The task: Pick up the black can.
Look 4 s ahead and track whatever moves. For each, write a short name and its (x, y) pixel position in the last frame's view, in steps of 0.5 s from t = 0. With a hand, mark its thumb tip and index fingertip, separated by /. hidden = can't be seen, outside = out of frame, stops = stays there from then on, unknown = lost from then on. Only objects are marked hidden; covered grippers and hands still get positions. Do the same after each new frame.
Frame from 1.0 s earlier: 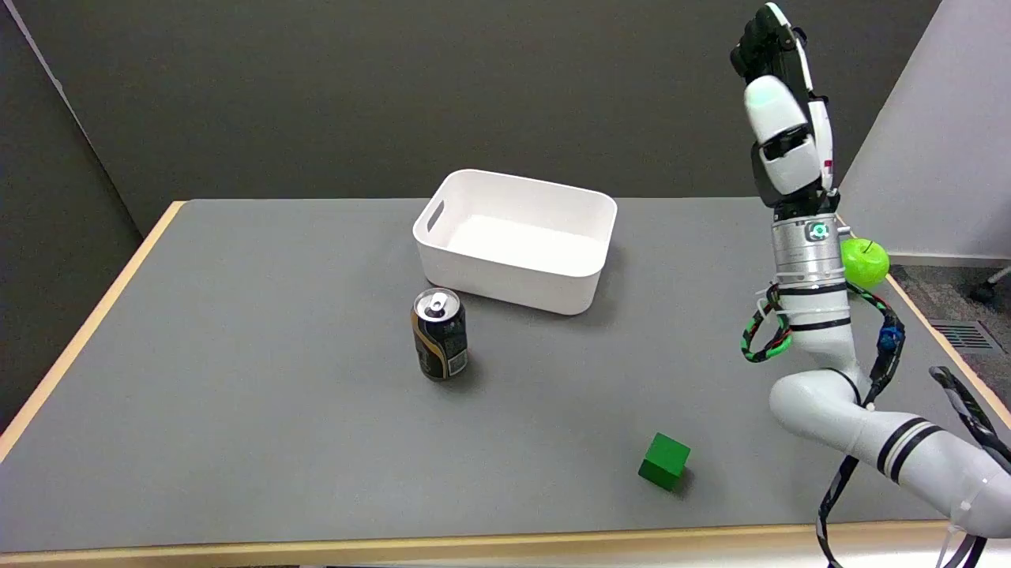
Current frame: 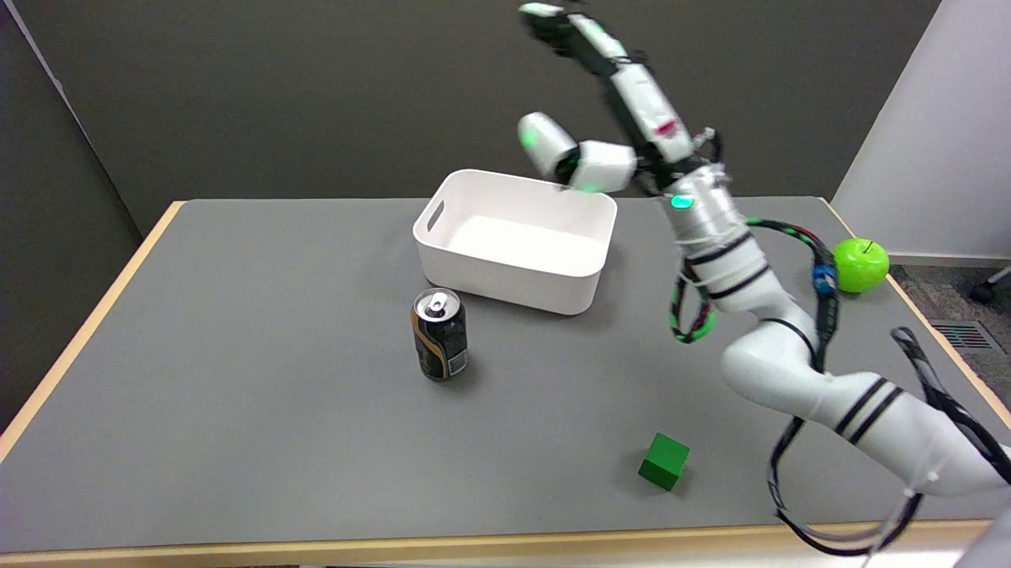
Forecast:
white five-fingered robot hand: (528, 125)/(525, 9) (460, 189)/(442, 87) (393, 254)/(359, 165) (396, 298)/(358, 216) (445, 328)/(412, 249) (455, 338)/(422, 262) (442, 339)/(409, 263) (442, 347)/(407, 273) (447, 351)/(407, 283)

